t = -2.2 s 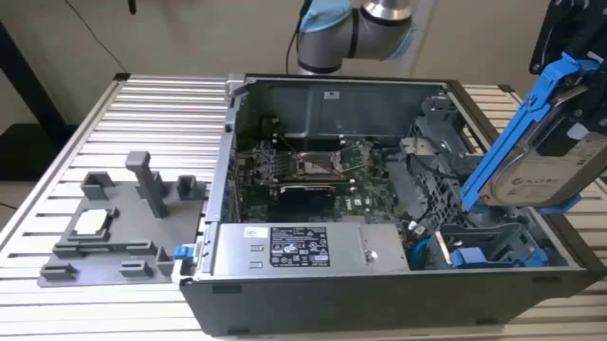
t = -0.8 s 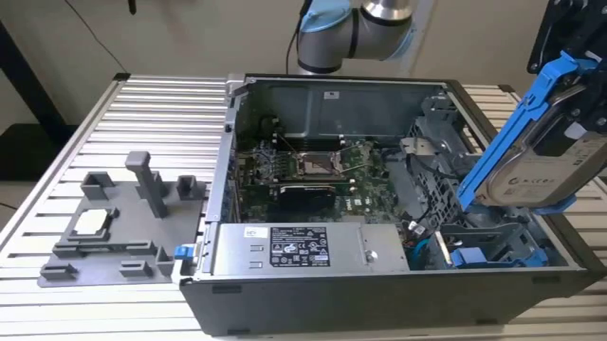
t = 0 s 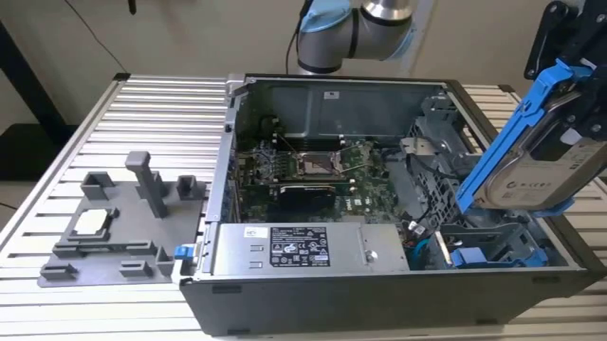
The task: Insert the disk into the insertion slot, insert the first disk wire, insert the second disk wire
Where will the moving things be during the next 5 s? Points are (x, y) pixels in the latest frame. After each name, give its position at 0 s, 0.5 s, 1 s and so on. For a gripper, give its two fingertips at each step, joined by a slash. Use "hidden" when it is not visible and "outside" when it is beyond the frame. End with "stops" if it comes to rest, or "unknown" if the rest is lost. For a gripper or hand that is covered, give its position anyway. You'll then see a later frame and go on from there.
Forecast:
hard disk in blue caddy: (553, 149) (552, 153) (551, 159) (551, 164) (550, 170) (547, 175) (543, 179) (540, 183) (536, 187) (532, 191) (528, 197)
gripper: (526, 139)/(542, 156) (525, 142)/(541, 160) (525, 147)/(540, 165) (525, 152)/(540, 170) (524, 158)/(538, 176) (522, 163)/(536, 181) (519, 168)/(533, 186) (515, 173)/(529, 191) (512, 178)/(525, 196) (508, 183)/(521, 201) (505, 188)/(517, 206)

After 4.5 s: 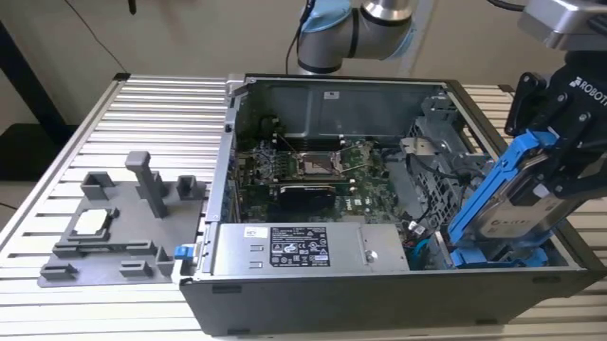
hard disk in blue caddy: (532, 191) (528, 197) (525, 201) (522, 205) (520, 207) (516, 210) (512, 213) (507, 216) (500, 222) (489, 235) (480, 248)
gripper: (508, 183)/(521, 201) (505, 188)/(517, 206) (501, 193)/(513, 210) (498, 196)/(510, 213) (497, 197)/(508, 215) (493, 199)/(504, 217) (489, 200)/(499, 217) (485, 203)/(496, 220) (481, 206)/(491, 223) (478, 209)/(488, 225) (479, 203)/(492, 226)

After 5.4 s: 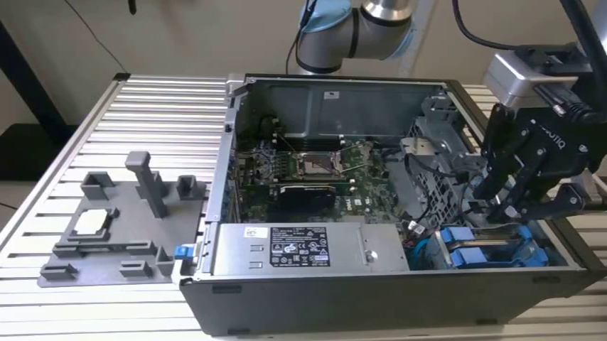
gripper: (483, 198)/(497, 220) (491, 197)/(505, 219) (497, 196)/(513, 218) (504, 196)/(521, 218) (510, 196)/(528, 218) (515, 195)/(534, 217) (518, 193)/(536, 214) (518, 190)/(536, 210) (519, 187)/(537, 207) (522, 186)/(540, 206) (525, 187)/(543, 206)

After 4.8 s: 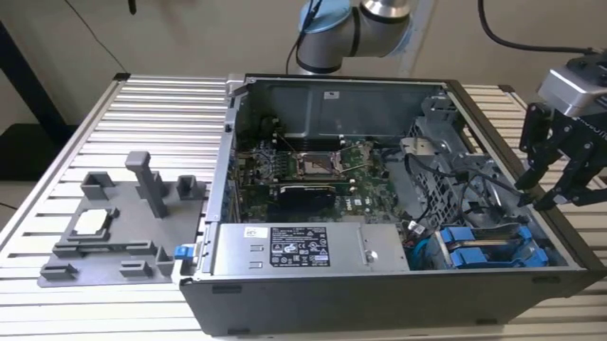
gripper: (524, 186)/(542, 206) (524, 188)/(543, 207) (524, 189)/(543, 208) (524, 189)/(543, 208) (523, 189)/(542, 208) (524, 190)/(542, 207) (529, 196)/(535, 201) (528, 196)/(534, 202) (524, 199)/(530, 205) (520, 201)/(525, 207) (518, 205)/(524, 212)

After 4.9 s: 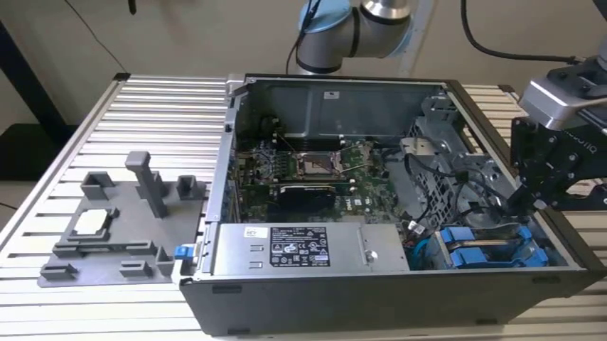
gripper: (518, 204)/(524, 211) (518, 208)/(524, 214) (517, 208)/(522, 214) (514, 210)/(519, 217) (512, 212)/(517, 218) (510, 214)/(515, 220) (510, 215)/(514, 222) (509, 218)/(514, 224) stops

